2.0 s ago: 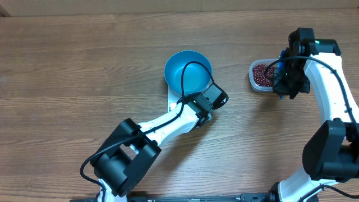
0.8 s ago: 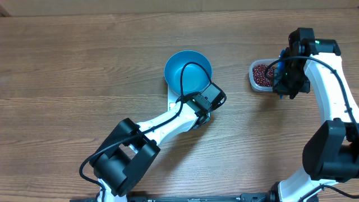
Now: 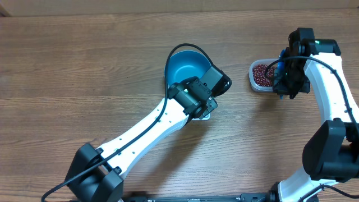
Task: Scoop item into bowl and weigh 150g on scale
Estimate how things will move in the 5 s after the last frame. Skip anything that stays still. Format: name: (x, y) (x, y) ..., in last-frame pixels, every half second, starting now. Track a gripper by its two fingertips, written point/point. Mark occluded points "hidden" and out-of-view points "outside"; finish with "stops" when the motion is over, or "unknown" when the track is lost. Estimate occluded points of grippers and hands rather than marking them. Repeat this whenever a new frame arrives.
robot's left gripper: (200, 97)/(200, 97) (187, 110)/(187, 110) (183, 112)/(183, 112) (186, 115)/(186, 115) (176, 79)/(176, 79) (170, 86)/(170, 87) (183, 112)/(183, 112) (187, 111)/(188, 111) (183, 113)/(183, 113) (173, 125)/(174, 125) (173, 126)/(173, 126)

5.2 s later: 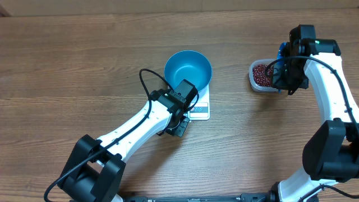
blue measuring scoop: (286, 60) (286, 60) (286, 59) (287, 62) (284, 60) (284, 61) (285, 63) (285, 66) (283, 71) (282, 75) (281, 75)
robot's left gripper: (171, 128)/(173, 128) (169, 126)/(172, 127) (159, 121)/(182, 133) (159, 120)/(182, 132) (162, 114)/(184, 128) (165, 109)/(186, 124) stops
robot's right gripper: (279, 87)/(279, 87) (279, 87)/(279, 87) (279, 85)/(279, 85) (281, 88)/(281, 88) (278, 87)/(278, 87) (278, 87)/(278, 87) (276, 91)/(277, 91) (287, 96)/(287, 96) (296, 97)/(296, 97) (290, 101)/(290, 101) (276, 103)/(288, 99)

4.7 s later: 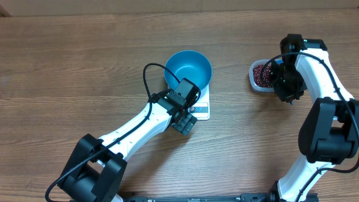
blue measuring scoop: (282, 75) (281, 75) (281, 75) (282, 75) (283, 75) (283, 74) (280, 74) (277, 74) stops
robot's right gripper: (287, 101)/(288, 101) (274, 94)/(294, 88) (309, 74)/(333, 75) (278, 95)/(296, 97) (281, 98)/(281, 98) (288, 90)/(288, 90) (281, 98)/(281, 98) (275, 99)/(275, 99) (268, 99)/(268, 99) (271, 95)/(271, 95) (269, 94)/(269, 94)

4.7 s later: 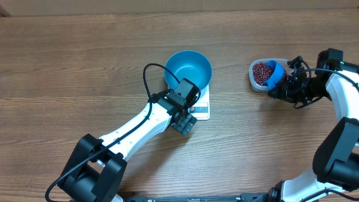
blue measuring scoop: (274, 75) (276, 74) (278, 72) (280, 70) (283, 65) (287, 60) (269, 52) (223, 50) (200, 67) (201, 76) (200, 73)
blue bowl: (188, 72) (188, 72) (188, 72) (188, 72) (188, 72) (188, 72) (188, 72) (188, 72) (189, 75) (190, 80) (190, 80)
robot's right gripper: (270, 94)/(270, 94) (269, 93)/(269, 93) (282, 90)/(282, 90) (289, 85)/(289, 85) (289, 85)/(289, 85) (304, 80)/(304, 80) (283, 74)/(283, 74) (239, 66)/(239, 66) (216, 69)/(216, 69) (214, 64)/(214, 64) (208, 57)/(208, 57)

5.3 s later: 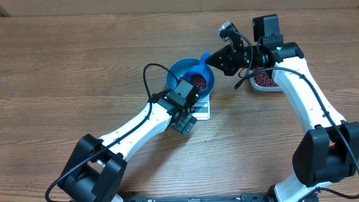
blue measuring scoop: (199, 74) (196, 74) (194, 74) (193, 75) (194, 75) (194, 72) (193, 67) (193, 63) (192, 57) (193, 56) (196, 54)
robot's right gripper: (208, 61)/(208, 61) (201, 60)/(201, 60) (196, 64)/(200, 60) (196, 67)/(206, 57) (200, 65)/(203, 63) (199, 63)/(199, 63) (198, 58)/(198, 58) (194, 58)/(194, 58) (195, 54)/(195, 54) stops

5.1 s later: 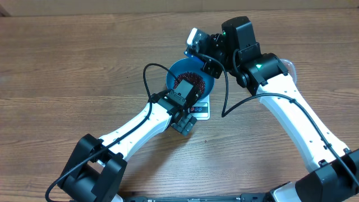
blue measuring scoop: (197, 54) (236, 61) (256, 70) (259, 66) (271, 61) (274, 68) stops
robot's left gripper: (165, 109)/(186, 124) (164, 109)/(186, 124) (162, 109)/(184, 125) (148, 60)/(178, 69) (138, 54)/(164, 54) (166, 65)/(179, 66) (170, 68)/(176, 69) (171, 64)/(172, 64) (168, 70)/(169, 70) (164, 72)/(167, 72) (151, 63)/(177, 68)
robot's right gripper: (197, 52)/(197, 52) (240, 51)/(240, 51) (261, 56)/(261, 56) (264, 52)/(264, 52) (277, 49)/(277, 49) (282, 55)/(282, 55) stops

